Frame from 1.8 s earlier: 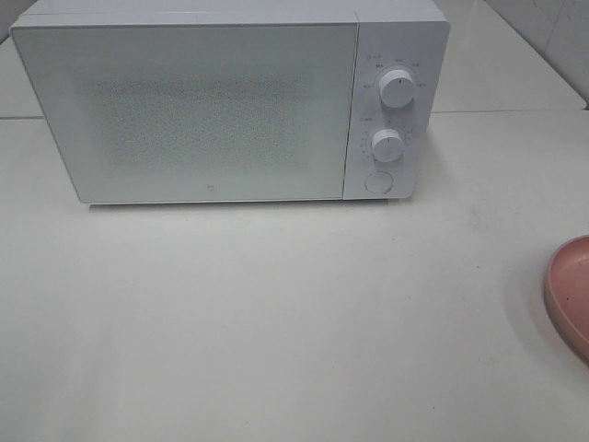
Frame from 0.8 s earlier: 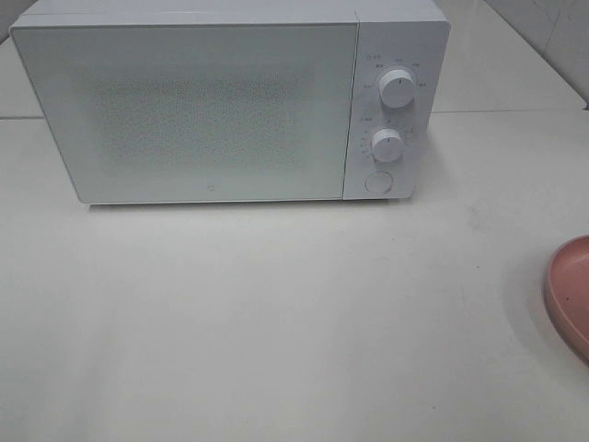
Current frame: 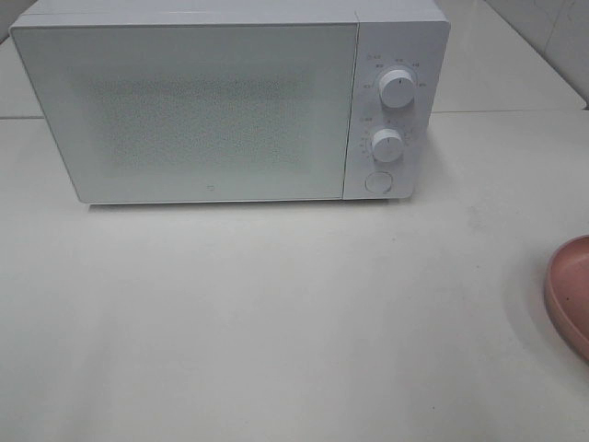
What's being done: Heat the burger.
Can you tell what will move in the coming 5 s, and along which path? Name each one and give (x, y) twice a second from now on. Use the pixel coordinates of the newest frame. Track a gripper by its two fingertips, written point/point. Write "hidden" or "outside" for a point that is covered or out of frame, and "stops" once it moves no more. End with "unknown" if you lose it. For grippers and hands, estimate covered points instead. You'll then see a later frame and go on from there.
black robot gripper: outside outside outside (529, 120)/(539, 119) (465, 148)/(475, 147) (402, 176)/(410, 176) (392, 175)/(400, 176) (406, 173)/(411, 179) (405, 186)/(408, 193) (399, 203)/(401, 210) (393, 219)/(394, 227)

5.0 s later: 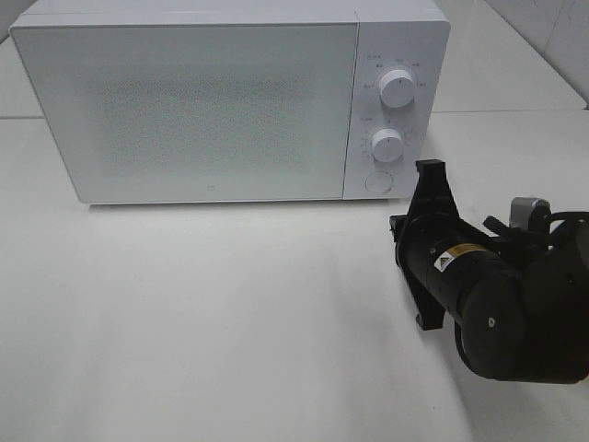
white microwave door: (196, 114) (196, 114) (196, 114) (196, 114) (196, 114) (196, 114) (189, 125) (150, 179) (90, 213) (63, 227) (61, 228)
black robot gripper: (393, 219)/(394, 227) (387, 196)/(387, 204) (380, 186)/(381, 193) (376, 184)/(377, 191) (376, 181)/(377, 187) (375, 179)/(376, 185) (375, 178)/(376, 184) (374, 179)/(375, 185) (374, 178)/(375, 184) (374, 184)/(375, 190) (367, 203)/(370, 209)

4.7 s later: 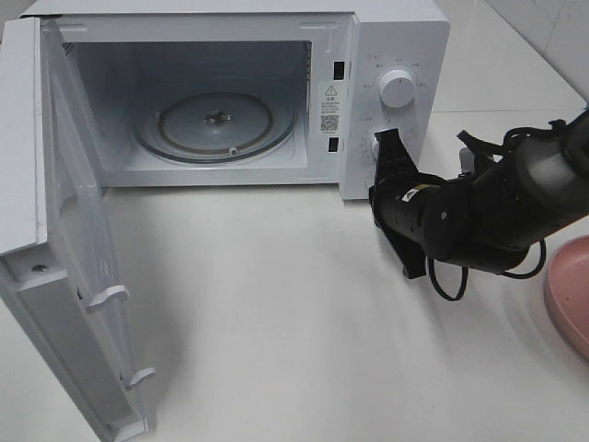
black robot gripper: (374, 189)/(375, 195) (368, 213)/(373, 218) (454, 243)/(465, 245) (528, 263)/(552, 260) (535, 284)/(587, 276) (515, 304)/(587, 293) (504, 321)/(586, 308) (530, 322)/(574, 311) (549, 322)/(566, 313) (577, 336)/(586, 325) (587, 342)/(587, 331)

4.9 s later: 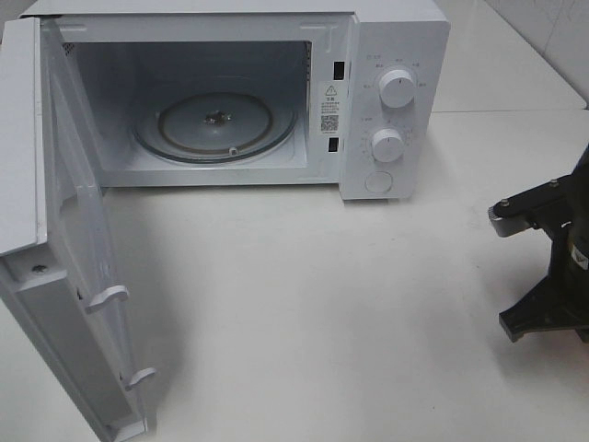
pink plate: hidden hidden (587, 284) (577, 280) (554, 275) (506, 268) (447, 268) (382, 279) (344, 275) (320, 257) (311, 253)
burger: hidden hidden hidden hidden (587, 249) (534, 229) (463, 218) (384, 220) (339, 209) (314, 192) (300, 198)
black robot gripper: (587, 341)/(587, 330) (587, 349)/(587, 338) (587, 351)/(587, 340) (574, 352)/(577, 341) (550, 352)/(557, 341) (517, 349)/(524, 337) (473, 351)/(478, 339) (422, 360)/(426, 348) (393, 355)/(395, 343) (376, 337)/(378, 325) (366, 316)/(368, 304)

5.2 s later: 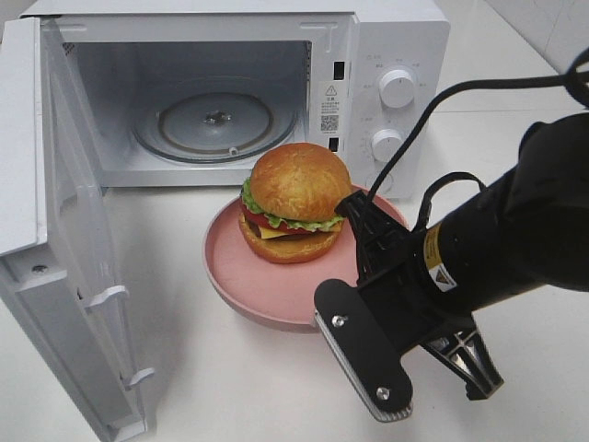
pink plate: (306, 254) (273, 239) (236, 203) (220, 185) (208, 169) (205, 151) (203, 134) (208, 122) (211, 115) stops
burger: (295, 203) (265, 192) (234, 161) (222, 144) (210, 129) (208, 110) (206, 93) (211, 84) stops
black robot gripper: (360, 308)/(362, 296) (316, 292)/(318, 280) (273, 252)/(275, 241) (253, 231)/(255, 220) (235, 213)/(237, 202) (229, 190)/(231, 179) (223, 171)/(224, 161) (226, 159)/(228, 149) (228, 151)/(230, 141) (227, 151)/(229, 137) (235, 161)/(228, 115)

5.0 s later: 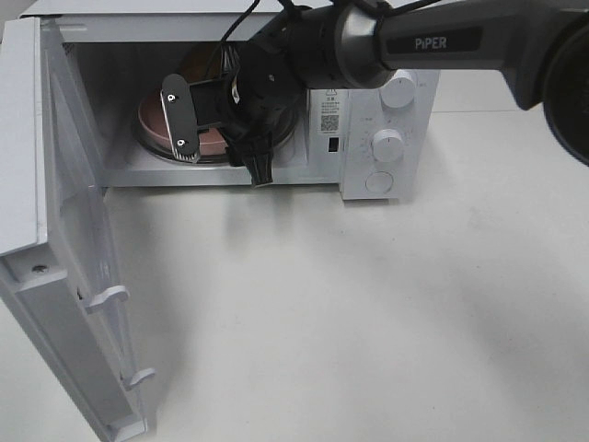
black robot gripper: (235, 161)/(228, 115) (245, 170)/(237, 74) (263, 189)/(267, 78) (292, 209)/(300, 91) (320, 229)/(333, 103) (361, 261)/(381, 130) (416, 293)/(450, 157) (475, 316)/(521, 180) outside outside outside

